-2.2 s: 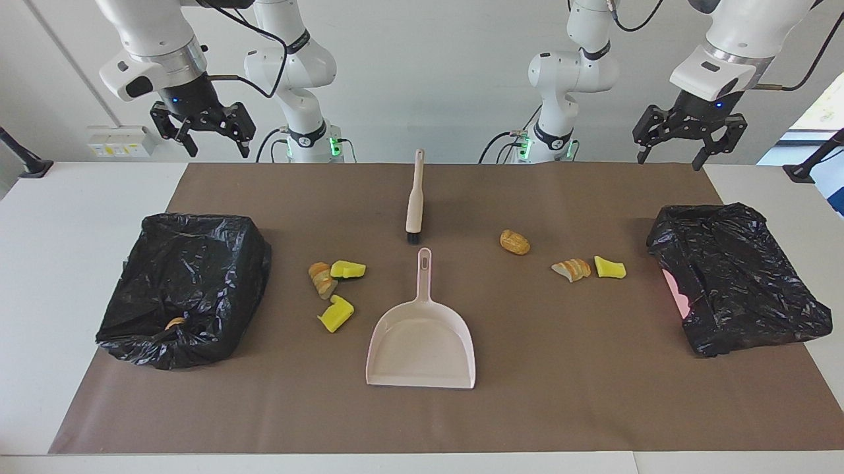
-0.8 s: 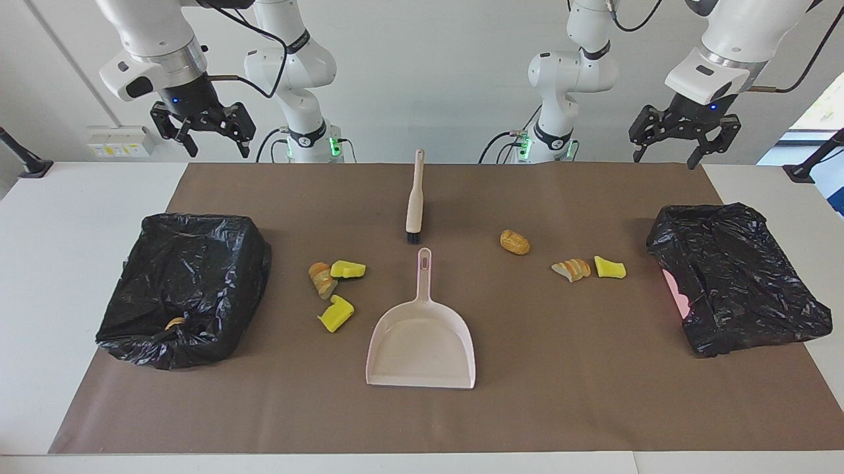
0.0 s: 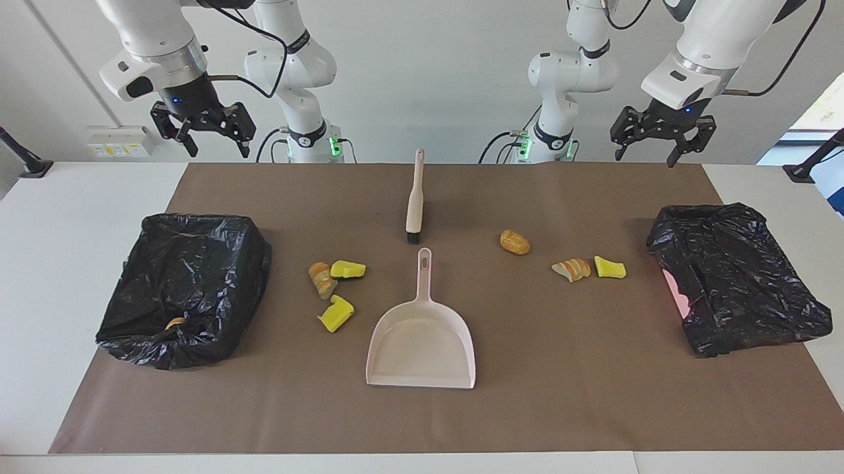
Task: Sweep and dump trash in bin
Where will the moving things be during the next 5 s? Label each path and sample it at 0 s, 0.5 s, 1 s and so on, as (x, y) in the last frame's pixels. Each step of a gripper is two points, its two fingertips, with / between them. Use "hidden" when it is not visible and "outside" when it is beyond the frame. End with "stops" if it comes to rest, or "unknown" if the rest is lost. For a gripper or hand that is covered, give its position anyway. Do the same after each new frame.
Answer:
pink dustpan: (422, 337) (422, 337) (422, 337) (422, 337) (422, 337) (422, 337) (423, 338) (420, 341) (403, 327) (381, 285) (408, 242)
beige hand brush: (415, 200) (415, 200) (415, 200) (415, 200) (415, 200) hidden hidden hidden (444, 205) (499, 215) (573, 240)
robot's left gripper: (620, 158)/(669, 163) (550, 149)/(594, 153) (481, 158)/(519, 162) (435, 161)/(469, 164) (410, 172)/(441, 175) (412, 182)/(442, 185) (410, 182)/(438, 186) (415, 182)/(425, 183) (435, 176)/(444, 176) (485, 187)/(495, 185) (555, 210)/(564, 207)
robot's right gripper: (197, 154)/(245, 155) (197, 153)/(245, 154) (220, 179)/(265, 179) (290, 237)/(332, 232) (365, 269)/(404, 269) (401, 277)/(438, 276) (410, 279)/(432, 278) (408, 280)/(421, 280) (368, 277)/(380, 272) (327, 234)/(338, 226) (350, 220)/(355, 210)

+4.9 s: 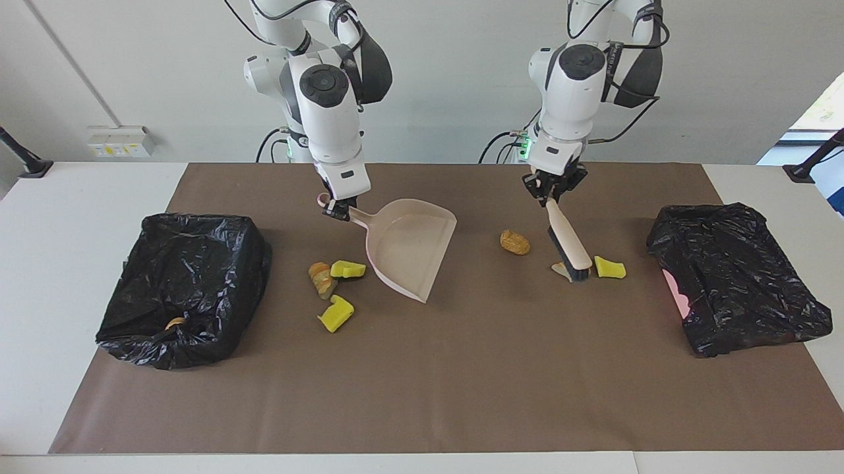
pink dustpan: (405, 244) (437, 232) (449, 230) (460, 234) (460, 234) (460, 234) (460, 234) (460, 235) (429, 241) (350, 256) (245, 265)
beige hand brush: (566, 237) (629, 263) (641, 266) (613, 262) (550, 251) (507, 232) (514, 220) (522, 226) (510, 225) (480, 211) (461, 200)
oval brown bread roll: (514, 242) (514, 242) (514, 242) (514, 242) (508, 241) (489, 230) (468, 219) (468, 218) (440, 222) (370, 234) (272, 242)
striped croissant piece: (571, 270) (571, 270) (571, 270) (571, 270) (528, 272) (496, 262) (479, 258) (477, 259) (444, 267) (355, 285) (242, 296)
yellow-green sponge piece: (609, 267) (609, 267) (612, 265) (592, 260) (530, 250) (489, 240) (484, 242) (484, 242) (454, 247) (376, 262) (272, 272)
robot's left gripper: (546, 206)/(556, 204) (606, 235)/(615, 232) (619, 241)/(628, 238) (600, 235)/(610, 234) (543, 223)/(552, 224) (502, 204)/(511, 205) (506, 186)/(516, 187) (522, 197)/(531, 198) (507, 199)/(517, 199) (471, 184)/(480, 184) (449, 176)/(457, 175)
robot's right gripper: (347, 219)/(352, 209) (383, 223)/(385, 213) (401, 223)/(403, 213) (411, 224)/(413, 214) (411, 223)/(414, 214) (411, 223)/(414, 214) (411, 224)/(414, 214) (411, 224)/(414, 215) (381, 227)/(385, 218) (296, 229)/(303, 219) (187, 234)/(198, 224)

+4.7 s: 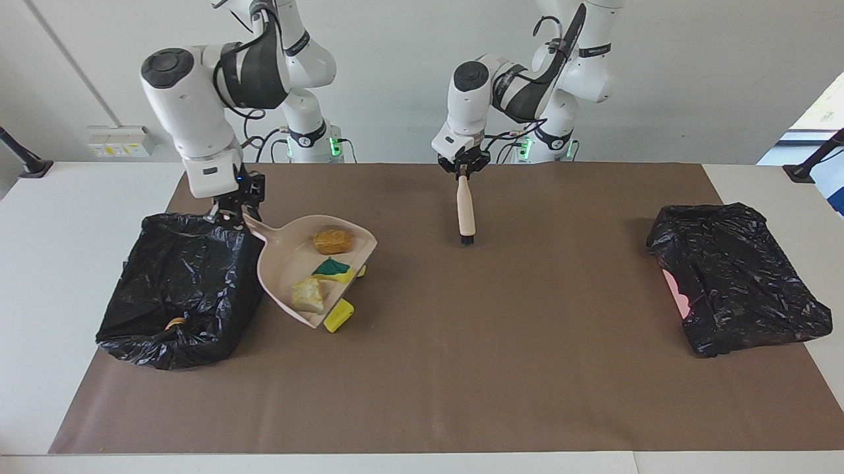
pink dustpan: (307, 263) (193, 266) (163, 255) (143, 252) (132, 250) (146, 235) (195, 232) (285, 243) (372, 260) (424, 291) (451, 313)
beige hand brush: (464, 203) (459, 198) (454, 193) (449, 187) (444, 183) (444, 183) (444, 183) (444, 183) (444, 183) (444, 183) hidden
oval brown bread roll: (332, 241) (222, 244) (198, 236) (207, 242) (226, 252) (226, 251) (226, 250) hidden (226, 250) stops
striped croissant piece: (307, 295) (187, 298) (180, 288) (179, 287) (184, 292) (197, 303) (204, 309) stops
yellow-green sponge piece: (334, 271) (220, 273) (202, 263) (204, 266) (213, 274) stops
robot's left gripper: (457, 179)/(465, 179) (450, 174)/(458, 174) (445, 167)/(453, 167) (442, 167)/(457, 167) (441, 176)/(473, 177) (490, 171)/(530, 177) (551, 153)/(599, 159) (587, 150)/(638, 156) (612, 153)/(664, 157) (642, 154)/(693, 156) (649, 154)/(701, 157)
robot's right gripper: (246, 232)/(256, 222) (131, 230)/(143, 220) (82, 224)/(92, 213) (66, 232)/(73, 220) (54, 232)/(57, 219) (66, 214)/(68, 200) (130, 189)/(135, 177) (221, 200)/(230, 191) (329, 204)/(340, 199) (406, 231)/(418, 229) (446, 253)/(458, 253)

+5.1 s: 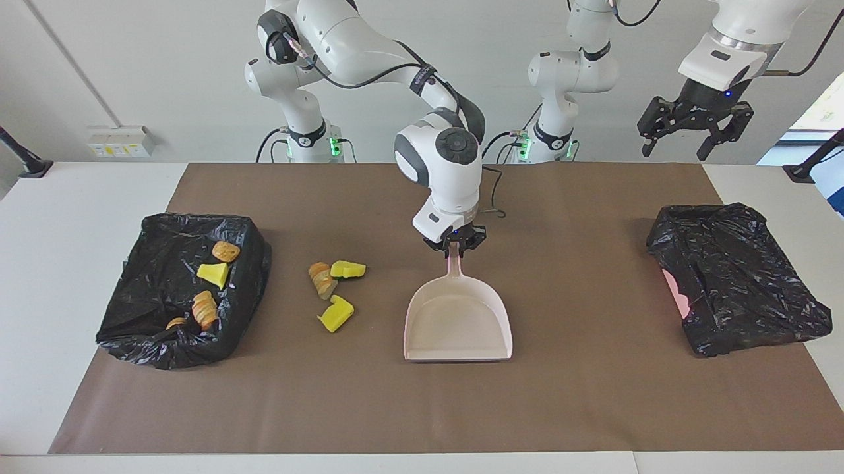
pink dustpan: (456, 317) (455, 317) (455, 317) (455, 317) (455, 317) (455, 317) (455, 317) (454, 318) (453, 319) (455, 310) (442, 285)
beige hand brush: hidden hidden hidden (444, 183) (444, 183) (444, 183) (444, 183) (440, 185) (412, 194) (353, 212) (299, 251)
robot's left gripper: (649, 154)/(701, 157) (649, 154)/(701, 157) (645, 155)/(697, 158) (635, 172)/(688, 177) (570, 226)/(619, 234) (484, 259)/(526, 266) (436, 256)/(471, 262) (444, 262)/(465, 265) (456, 265)/(469, 267) (483, 255)/(494, 260) (488, 248)/(494, 258)
robot's right gripper: (447, 255)/(459, 255) (446, 261)/(458, 261) (435, 254)/(465, 252) (414, 201)/(452, 199) (428, 168)/(460, 164) (431, 161)/(461, 161) (432, 154)/(459, 154) (442, 158)/(450, 158) (411, 159)/(419, 159) (349, 178)/(358, 178) (287, 216)/(297, 216)

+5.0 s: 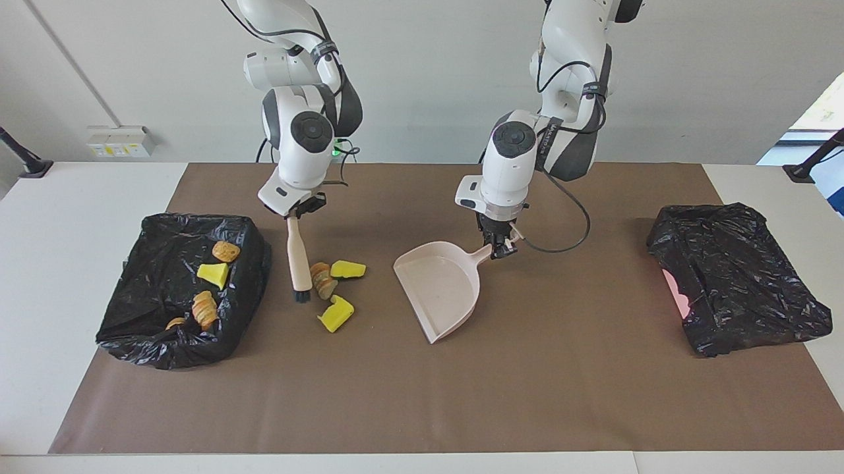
pink dustpan: (442, 284) (434, 266) (436, 262) (439, 260) (440, 264) (440, 267) (441, 267) (442, 267) stops
beige hand brush: (297, 253) (301, 274) (353, 258) (389, 253) (376, 257) (360, 268) (353, 304) (402, 270) (411, 255) (388, 245) (389, 219)
striped croissant piece: (322, 279) (323, 279) (371, 268) (414, 259) (425, 264) (434, 267) (434, 267) (437, 267) (444, 263) (444, 271) (449, 273)
yellow sponge piece: (347, 270) (347, 270) (394, 259) (442, 250) (443, 249) (444, 248) stops
yellow-green sponge piece: (336, 313) (336, 313) (353, 311) (360, 309) (360, 309) (360, 309) (367, 308) (416, 270) (426, 261) (420, 270) (424, 272)
robot's right gripper: (285, 218)/(295, 217) (286, 237)/(296, 236) (343, 227)/(352, 225) (393, 215)/(401, 213) (405, 210)/(413, 208) (342, 233)/(352, 230) (328, 272)/(337, 269) (380, 235)/(388, 231) (395, 219)/(404, 216) (376, 209)/(385, 207) (380, 184)/(390, 184)

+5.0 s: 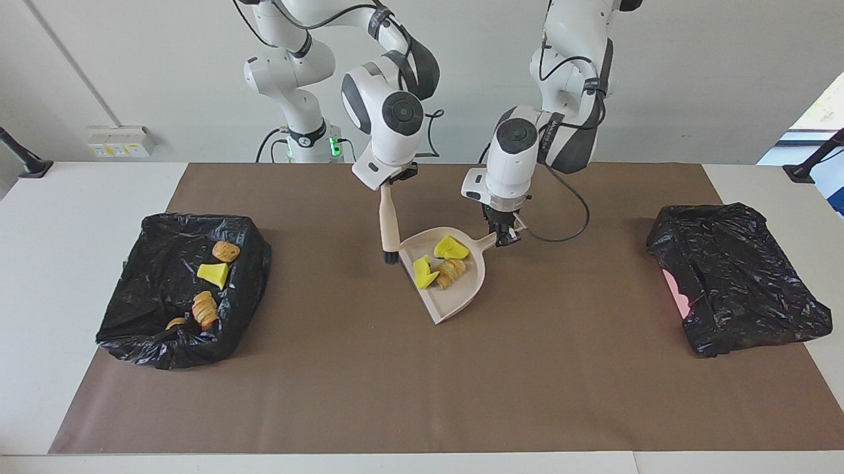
pink dustpan: (447, 270) (524, 266) (648, 261) (769, 249) (811, 257) (828, 244) (831, 232) (793, 239) (697, 278) (584, 308) (510, 321)
beige hand brush: (389, 219) (407, 202) (415, 194) (422, 202) stops
striped croissant piece: (450, 273) (525, 269) (650, 264) (772, 248) (805, 261) (780, 262) (771, 267) (774, 270) hidden (774, 270) (774, 270)
yellow sponge piece: (451, 248) (525, 244) (641, 237) (755, 225) (800, 235) (794, 228) (766, 230) (717, 242) hidden (717, 242) (717, 242)
yellow-green sponge piece: (425, 273) (497, 265) (621, 261) (742, 248) (769, 262) (739, 276) (735, 278) (736, 278) hidden (736, 278) (736, 278)
robot's left gripper: (493, 236)/(499, 245) (574, 234)/(581, 245) (696, 220)/(709, 230) (814, 199)/(831, 207) outside outside outside outside (736, 229)/(751, 236) (607, 249)/(621, 255) (500, 261)/(513, 265)
robot's right gripper: (380, 183)/(390, 183) (403, 169)/(413, 169) (412, 161)/(421, 161) (419, 175)/(427, 175) (416, 177)/(433, 177) (406, 189)/(439, 190) (354, 224)/(393, 224) (301, 223)/(345, 223) (249, 185)/(295, 188) (203, 142)/(251, 145) (196, 135)/(244, 136)

